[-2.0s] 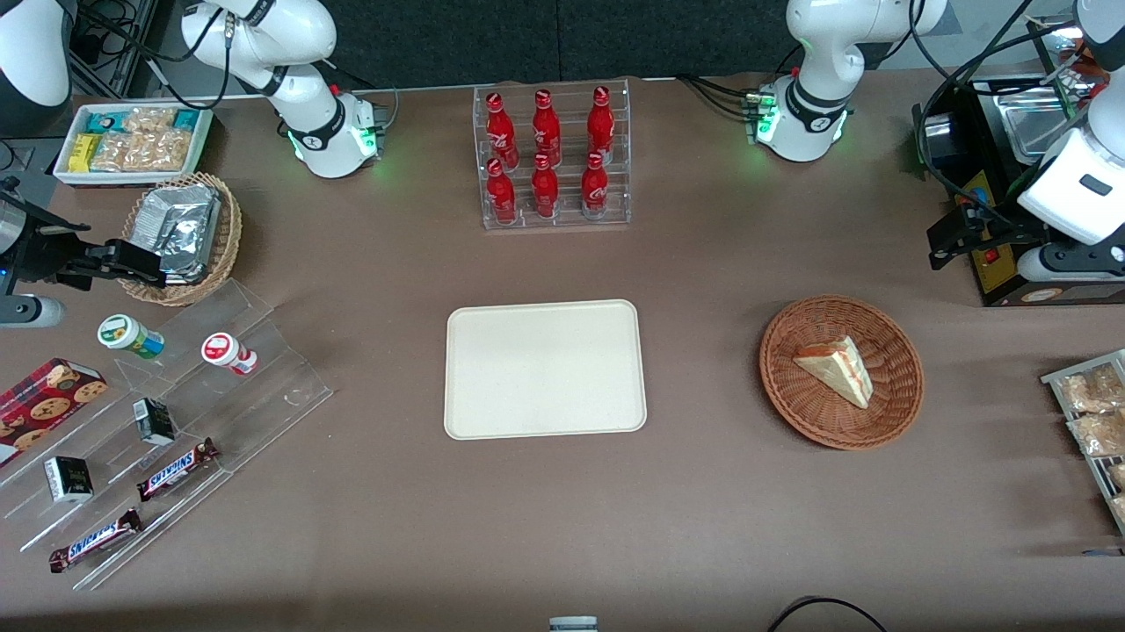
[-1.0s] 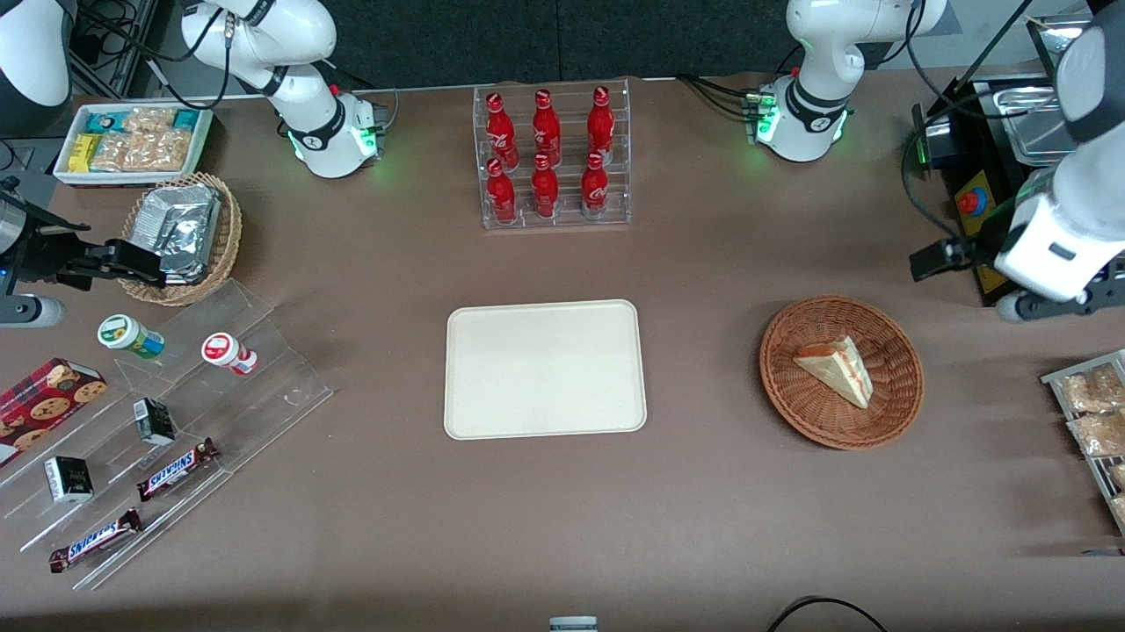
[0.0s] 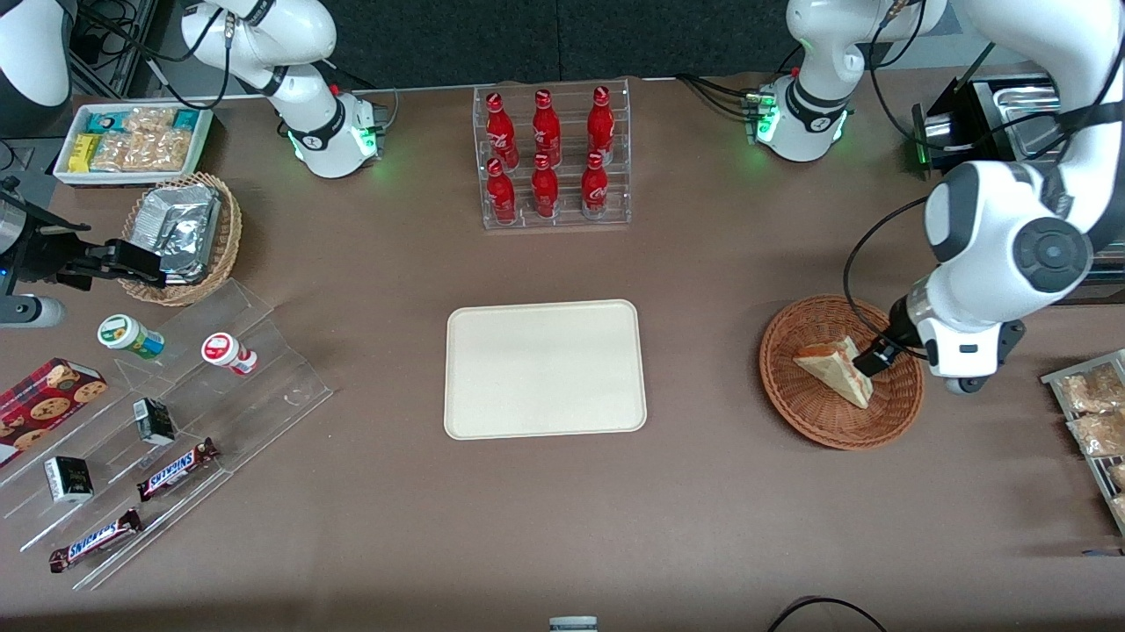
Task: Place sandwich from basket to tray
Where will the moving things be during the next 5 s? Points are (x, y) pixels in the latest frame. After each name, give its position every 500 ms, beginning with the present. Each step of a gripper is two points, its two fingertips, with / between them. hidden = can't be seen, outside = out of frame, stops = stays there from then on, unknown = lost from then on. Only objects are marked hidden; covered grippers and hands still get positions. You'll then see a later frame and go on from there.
triangular sandwich: (838, 369) (838, 369) (838, 369) (838, 369) (838, 369) (846, 378) (805, 378) (677, 357) (592, 356) (553, 359) (543, 361)
gripper: (861, 363)/(895, 324) (840, 361)/(868, 323) (831, 359)/(858, 322) (825, 366)/(851, 330) (820, 370)/(843, 339) (831, 370)/(841, 357) (795, 359)/(803, 352) (656, 323)/(665, 318) (576, 331)/(585, 329) (548, 332)/(557, 331) (540, 344)/(551, 342)

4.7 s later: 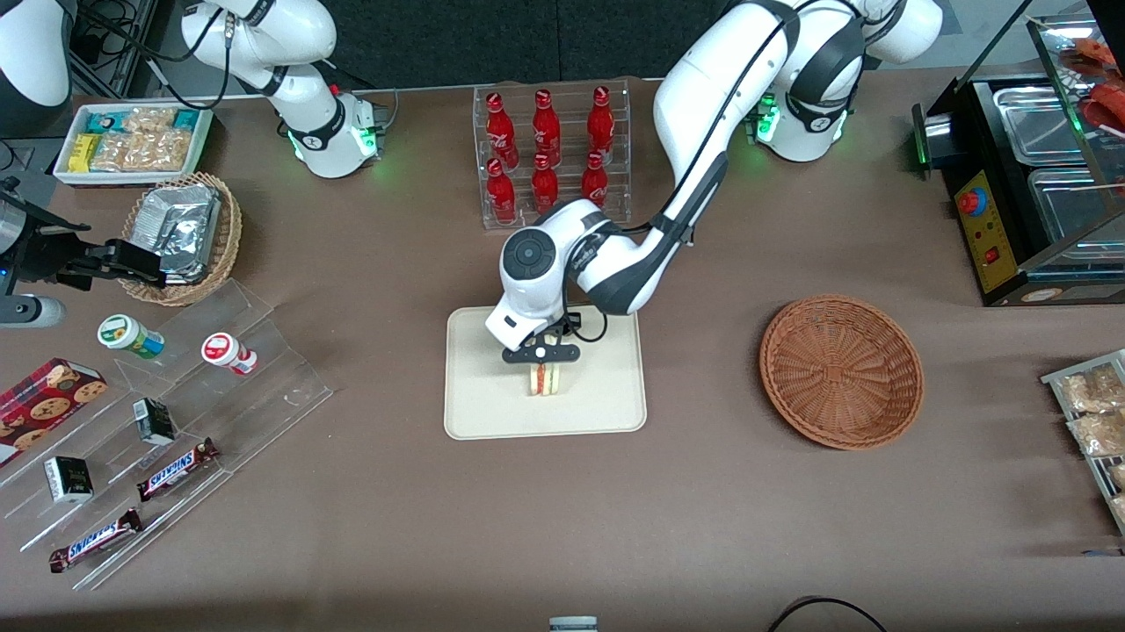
gripper: (542, 338)/(551, 338) (535, 344)/(554, 342) (538, 347)/(585, 339) (617, 351)/(666, 342) (713, 330)/(763, 330) (811, 299)/(865, 304) (872, 259)/(933, 262) (912, 245)/(981, 244) (924, 244)/(996, 244) (920, 251)/(991, 247) (914, 244)/(984, 241)

